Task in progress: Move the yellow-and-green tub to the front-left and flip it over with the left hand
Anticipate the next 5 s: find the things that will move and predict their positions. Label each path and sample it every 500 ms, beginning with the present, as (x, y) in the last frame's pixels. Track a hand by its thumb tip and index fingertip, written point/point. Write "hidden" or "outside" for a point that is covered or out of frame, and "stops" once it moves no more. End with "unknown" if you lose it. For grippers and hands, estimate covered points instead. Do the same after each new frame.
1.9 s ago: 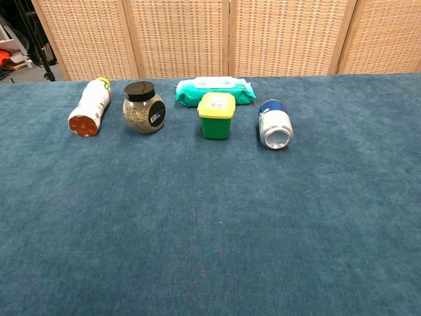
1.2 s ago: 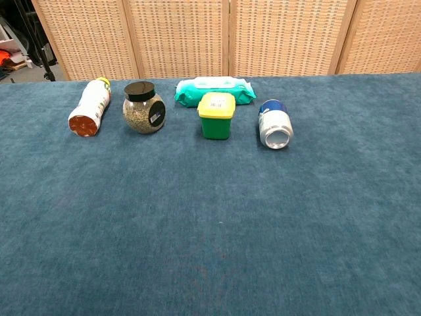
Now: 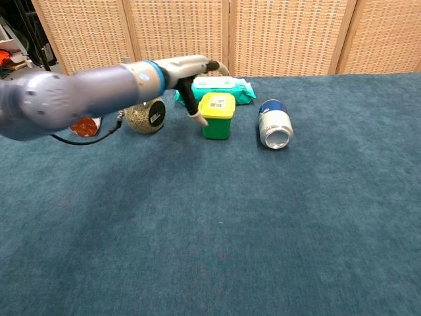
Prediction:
green tub with yellow lid: (216, 115) (216, 115) (218, 112) (214, 96) (142, 96) (26, 188) (1, 198) (27, 183) (39, 181) stops
five-fingered robot hand: (207, 124)/(228, 74) (224, 137)/(239, 90) (225, 128)/(235, 91) (220, 113)/(235, 76) (133, 118)/(174, 78) (22, 208)/(64, 177) (0, 217)/(37, 195) (0, 203)/(65, 184) (0, 196)/(72, 145) (0, 147)/(49, 78) (30, 161)/(68, 84)

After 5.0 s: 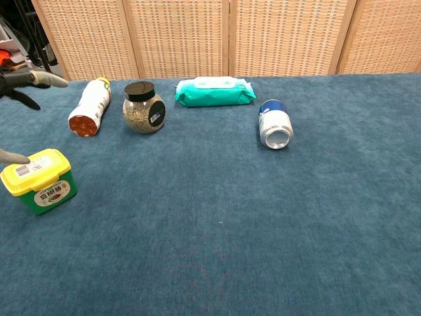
green tub with yellow lid: (41, 181) (41, 181) (41, 181) (41, 182) (43, 180) (69, 167) (72, 181) (55, 200) (51, 201) (51, 201) (48, 204)
five-fingered robot hand: (30, 161)/(68, 84) (53, 163)/(74, 98) (60, 171)/(68, 111) (69, 175)/(70, 118) (75, 170)/(77, 128) (87, 159)/(100, 116) (77, 177)/(103, 126) (43, 188)/(78, 119) (21, 196)/(67, 123) (33, 214)/(77, 153) (51, 219)/(80, 177)

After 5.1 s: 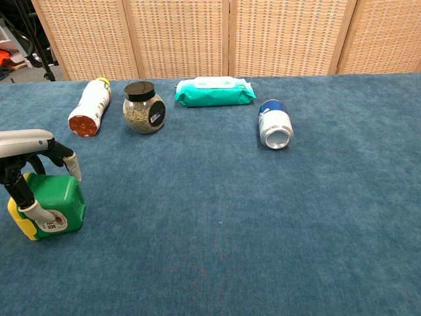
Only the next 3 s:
green tub with yellow lid: (47, 205) (48, 198) (80, 159) (73, 151) (78, 174) (79, 191) (71, 197)
five-fingered robot hand: (55, 220)/(80, 181) (54, 208)/(77, 172) (84, 169)/(101, 130) (67, 158)/(84, 119) (70, 180)/(88, 143) (71, 192)/(90, 140) (63, 192)/(84, 113)

